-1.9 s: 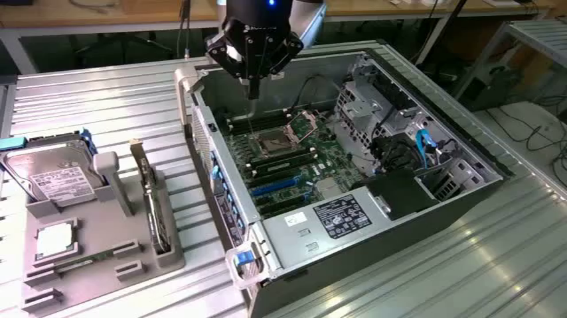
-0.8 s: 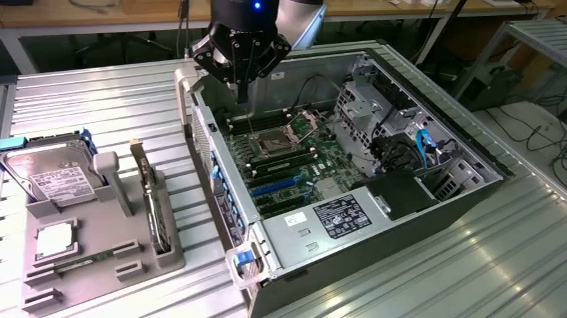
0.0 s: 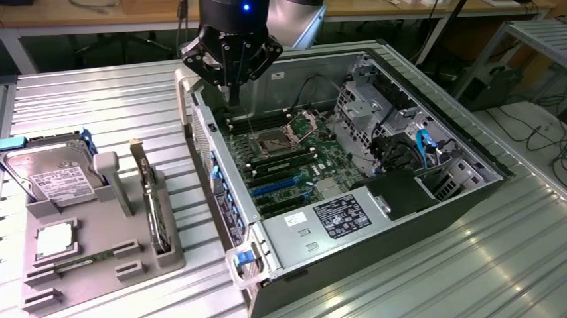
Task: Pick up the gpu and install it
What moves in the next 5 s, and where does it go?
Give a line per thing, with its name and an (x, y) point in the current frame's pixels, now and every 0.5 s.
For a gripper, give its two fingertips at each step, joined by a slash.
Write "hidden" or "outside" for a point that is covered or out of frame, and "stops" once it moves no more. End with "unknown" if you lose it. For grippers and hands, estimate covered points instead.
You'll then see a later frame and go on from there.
gripper: (233, 103)/(233, 103) (229, 104)/(228, 104) (224, 105)/(224, 105) (220, 106)/(219, 106) (216, 107)/(216, 108) (213, 109)/(212, 109) (210, 110)/(209, 110) (206, 112)/(206, 112) (202, 113)/(202, 113) (199, 115)/(198, 115) (195, 117)/(194, 117)

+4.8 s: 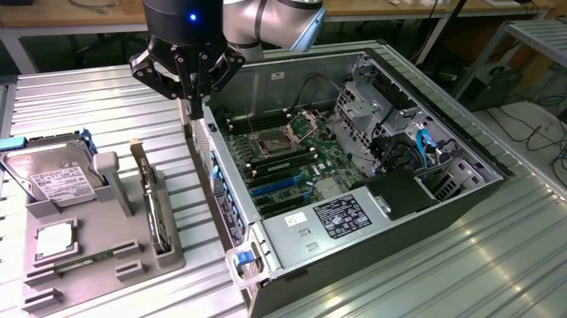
gripper: (196, 116)/(196, 116) (193, 118)/(192, 118) (188, 119)/(188, 119) (185, 121)/(184, 121) (181, 123)/(180, 123) (178, 124)/(177, 124) (176, 125)/(175, 125) (173, 126)/(172, 127) (170, 128)/(170, 128) (168, 129)/(167, 129) (165, 130)/(164, 131)

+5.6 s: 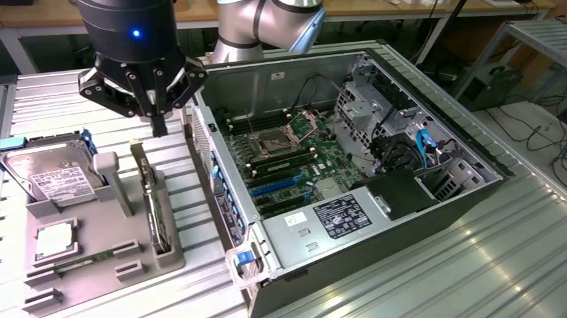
gripper: (161, 132)/(161, 132) (159, 134)/(158, 134) (155, 135)/(155, 135) (150, 137)/(150, 137) (145, 139)/(145, 139) (141, 141)/(140, 141) (136, 142)/(136, 142) (130, 144)/(129, 144) stops

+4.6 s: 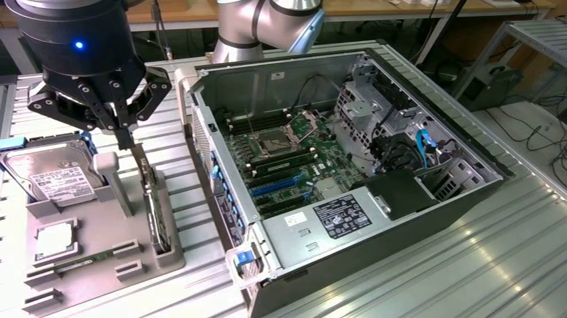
gripper: (128, 145)/(127, 145) (128, 145)/(127, 145) (138, 142)/(117, 147) (146, 140)/(107, 148) (150, 143)/(106, 152) (151, 145)/(107, 154) (151, 147)/(108, 157) (152, 149)/(109, 159) (152, 151)/(110, 161) (153, 153)/(111, 163) (154, 156)/(112, 166)

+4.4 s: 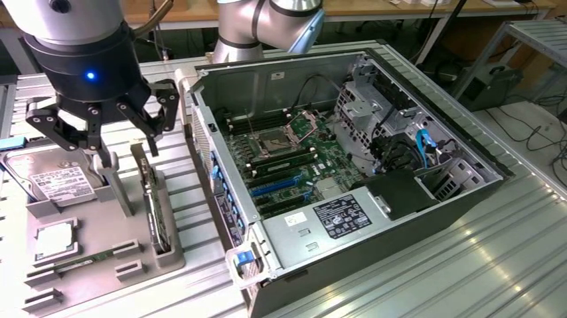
gripper: (153, 153)/(111, 162) (154, 155)/(112, 165) (154, 158)/(113, 167) (155, 160)/(114, 170) (156, 163)/(115, 172) (156, 165)/(116, 175) (157, 169)/(118, 179) (158, 171)/(119, 181) (159, 174)/(121, 184) (160, 177)/(122, 187) (161, 180)/(123, 190)

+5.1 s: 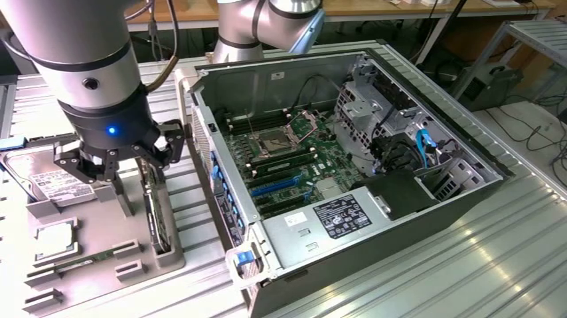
gripper: (161, 180)/(123, 190) (162, 184)/(125, 194) (162, 187)/(126, 197) (163, 190)/(128, 199) (164, 193)/(129, 203) (165, 196)/(130, 206) (166, 200)/(132, 210) (167, 203)/(133, 212) (168, 206)/(134, 216) stops

